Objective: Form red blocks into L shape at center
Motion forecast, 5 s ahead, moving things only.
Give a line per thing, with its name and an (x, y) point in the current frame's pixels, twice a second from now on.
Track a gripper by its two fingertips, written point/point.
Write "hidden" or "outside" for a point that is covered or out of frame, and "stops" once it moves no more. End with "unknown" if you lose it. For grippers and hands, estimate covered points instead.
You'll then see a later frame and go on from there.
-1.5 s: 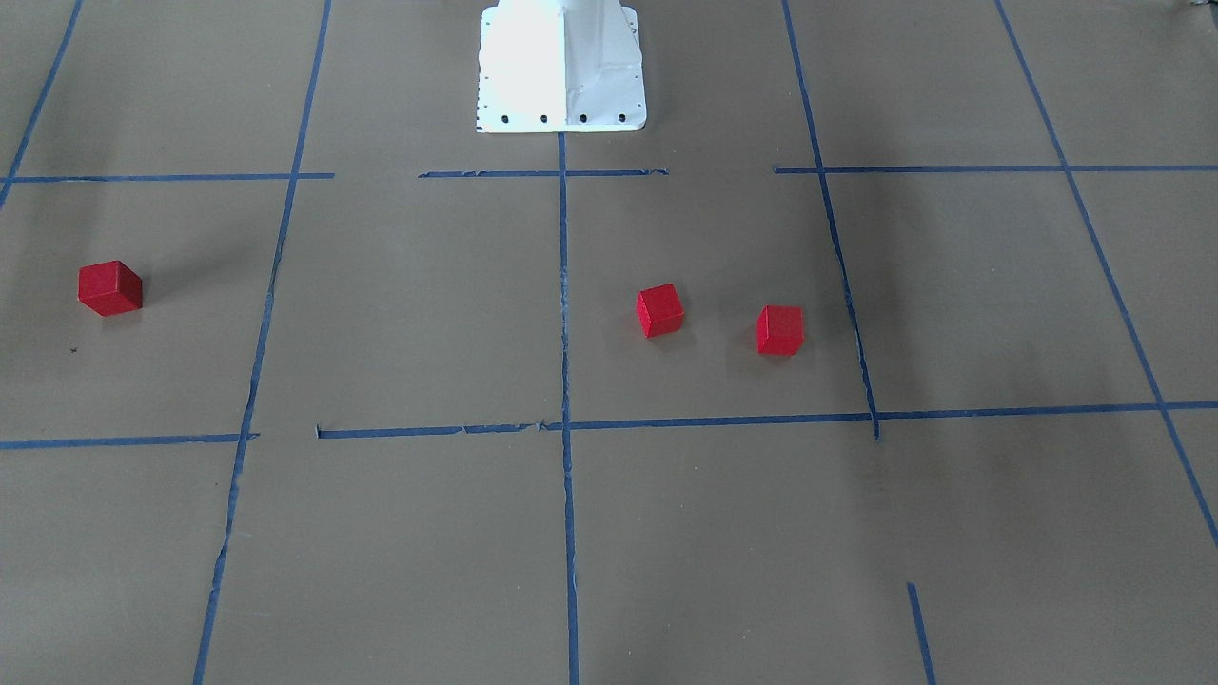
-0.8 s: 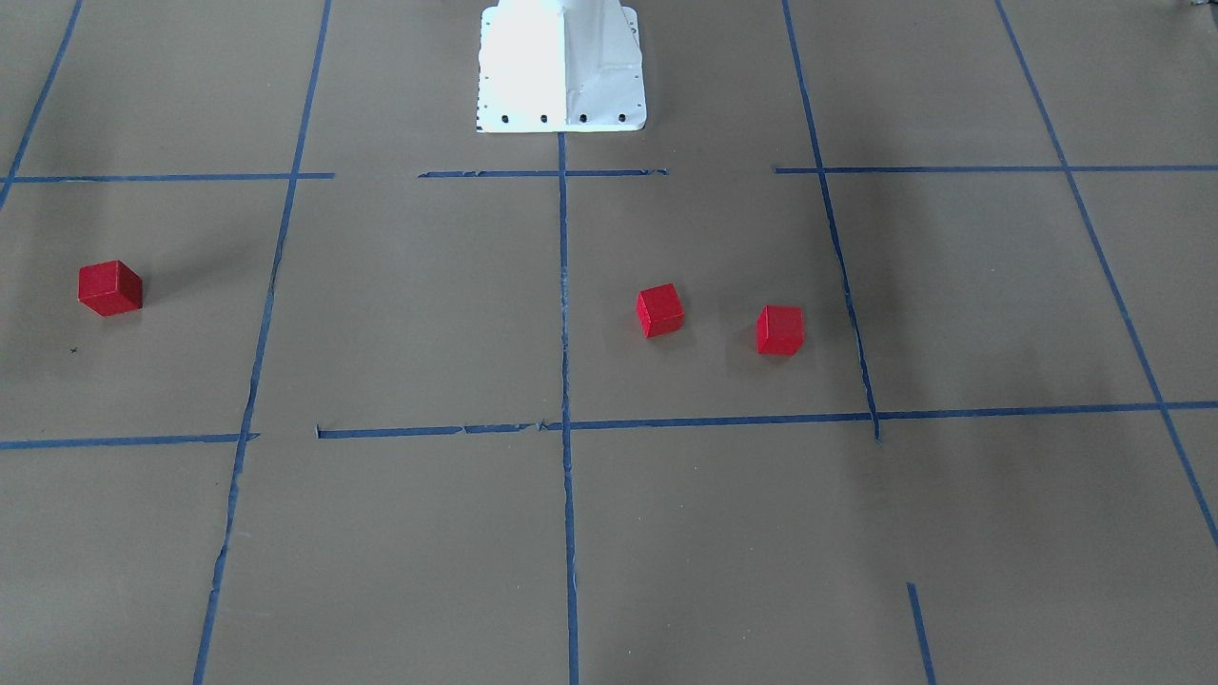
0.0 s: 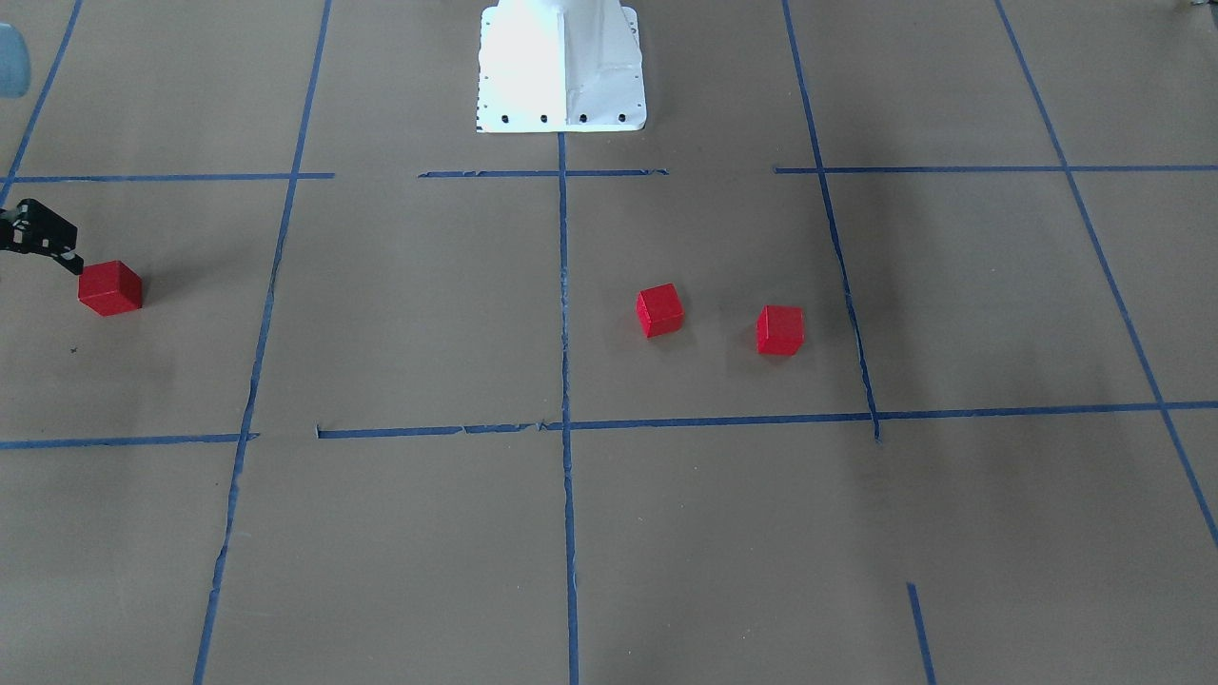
red cube: (110, 287) (110, 287) (110, 287) (129, 290) (187, 296) (330, 293) (518, 285) (537, 286) (557, 287) stops
robot's right gripper: (76, 271)/outside (128, 284)/(56, 301) (143, 284)/(75, 301) (142, 291)/(102, 301) (188, 291)/(147, 301) (384, 289)/(344, 296) (540, 289)/(501, 291) (592, 296)/(555, 295) (587, 297)/(551, 296) (589, 294)/(544, 293) (606, 288)/(542, 288)

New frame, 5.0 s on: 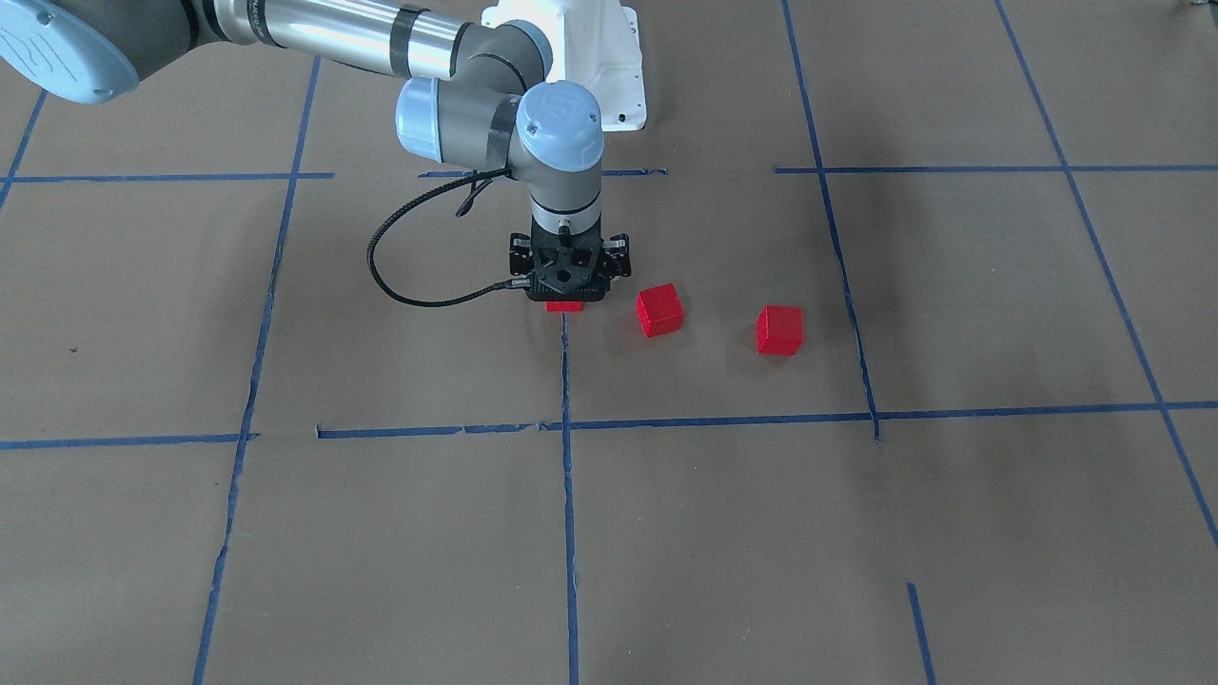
robot's left gripper: outside outside outside outside/(1195, 255) (1120, 297)/(1046, 273) (908, 290)/(839, 273) (760, 270)/(695, 269) (718, 272)/(656, 288) (698, 290)/(637, 307) (695, 309)/(635, 325) (685, 313)/(639, 325)
robot's right gripper: (606, 288)/(542, 288) (563, 313)/(488, 314) (347, 378)/(260, 388) (80, 370)/outside outside outside outside stops

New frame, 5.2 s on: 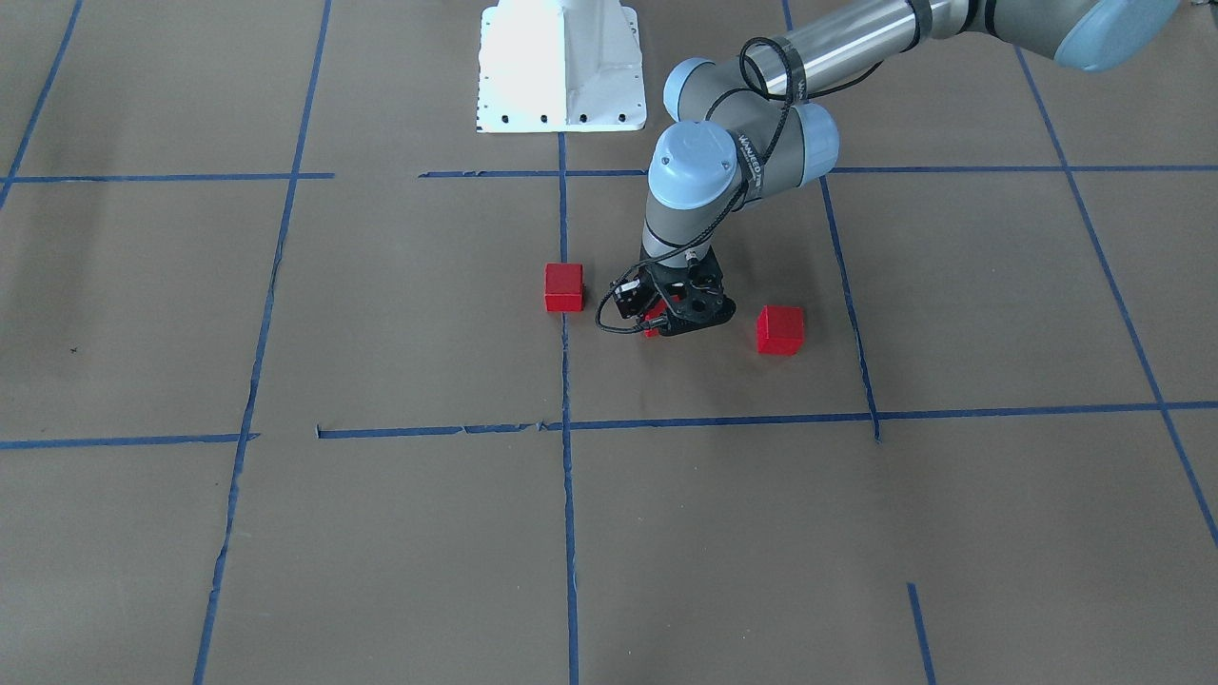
red cube: (660, 310) (624, 321) (587, 331) (573, 332) (570, 328) stops
robot's left gripper: (677, 316)/(640, 324) (654, 328)/(617, 332) (600, 344)/(561, 346) (591, 342)/(553, 343) (587, 336)/(549, 337) stops

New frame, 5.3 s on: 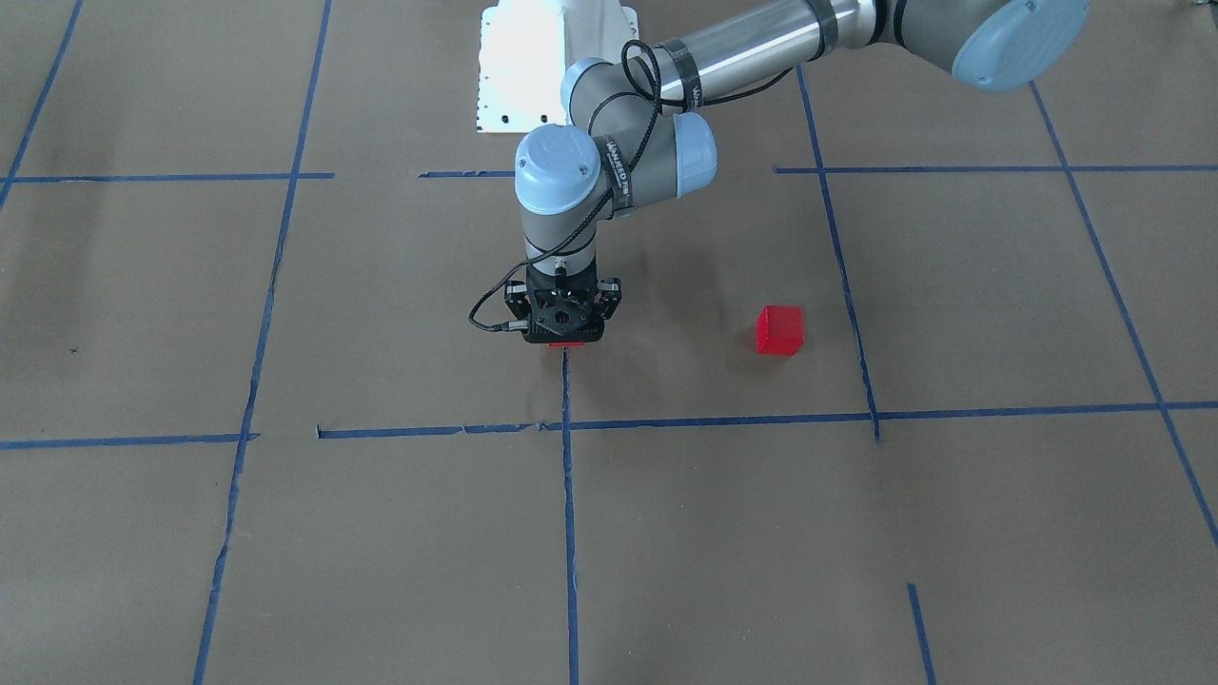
red cube: (780, 329) (780, 329) (780, 329) (780, 329) (780, 329) (780, 329) (780, 329) (779, 330) (778, 331) (767, 332) (741, 333)
robot's left gripper: (584, 332)/(546, 333) (584, 331)/(546, 332) (589, 330)/(541, 331) (607, 335)/(538, 338) (719, 339)/(647, 339) (840, 350)/(771, 342) (833, 344)/(767, 333) (808, 331)/(745, 323) (799, 336)/(740, 331) (794, 345)/(757, 344) (771, 351)/(735, 362)

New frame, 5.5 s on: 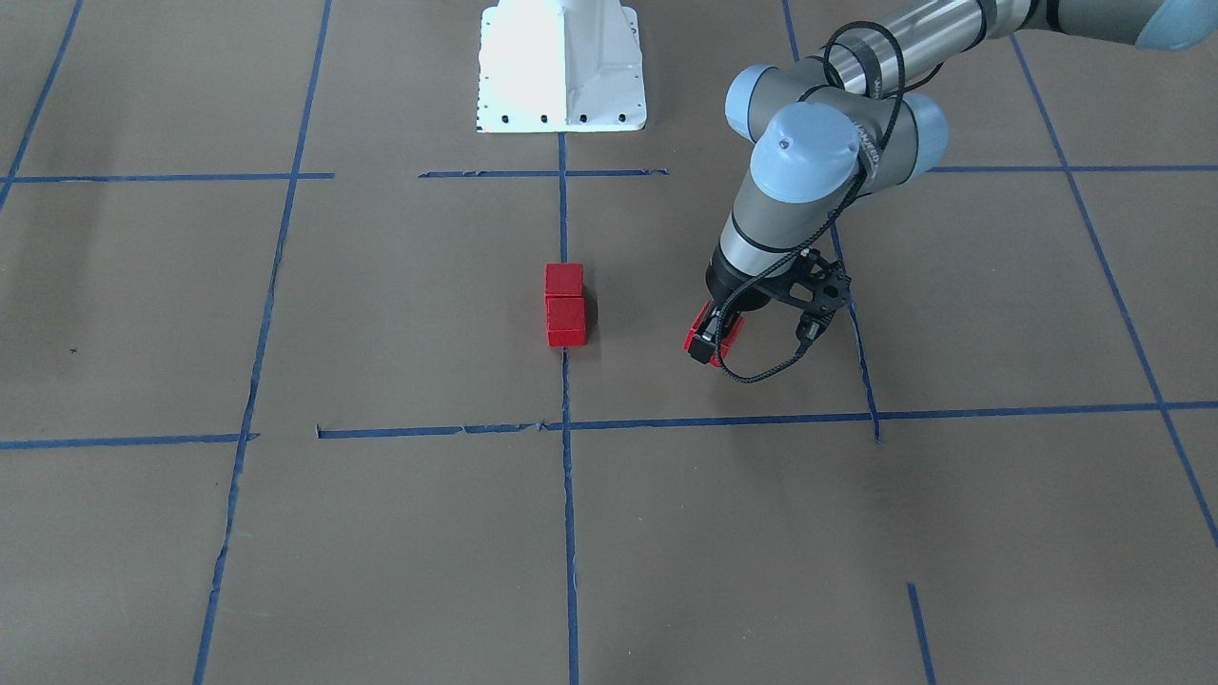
red cube: (714, 335) (674, 326) (634, 318) (607, 313) stops
robot's left gripper: (720, 330)/(702, 360) (661, 307)/(657, 340) (616, 305)/(616, 339) (606, 304)/(606, 337) (604, 307)/(604, 340) (603, 313)/(603, 346) (602, 318)/(602, 351) (606, 315)/(603, 352) (609, 286)/(599, 342) (662, 225)/(636, 279) (773, 217)/(720, 252)

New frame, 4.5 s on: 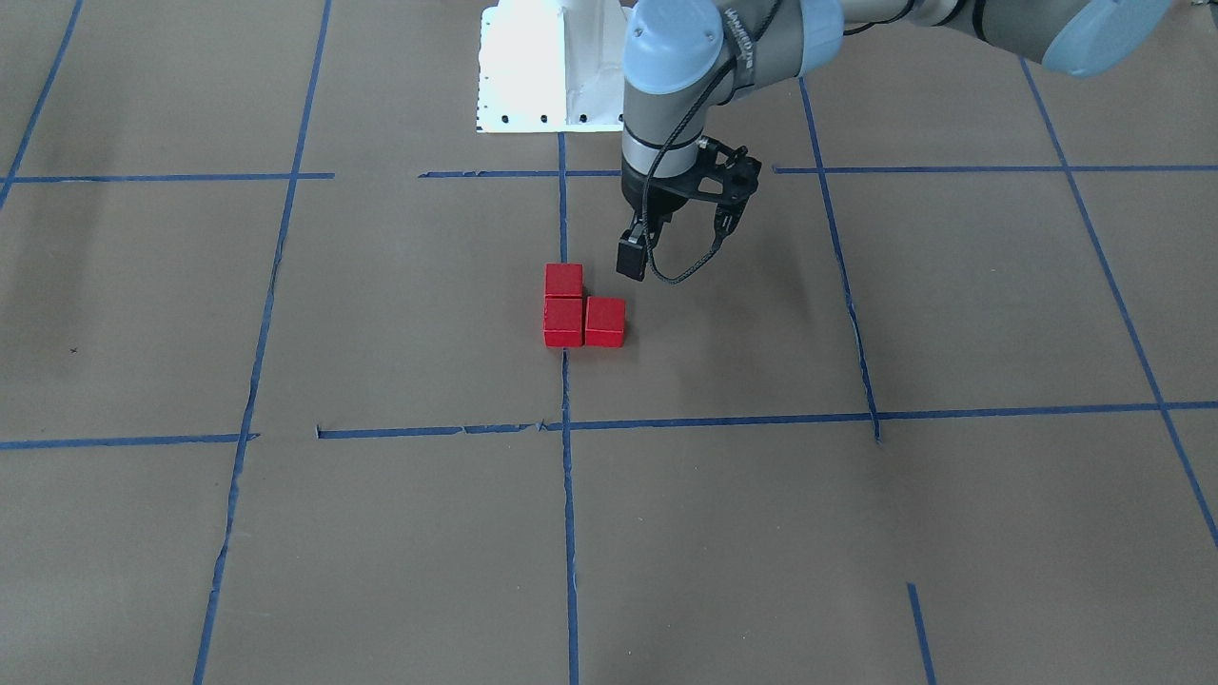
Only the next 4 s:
robot's left gripper: (662, 225)/(636, 279) (773, 217)/(720, 252) (921, 255)/(849, 264) (1134, 257)/(1052, 252) outside outside stops

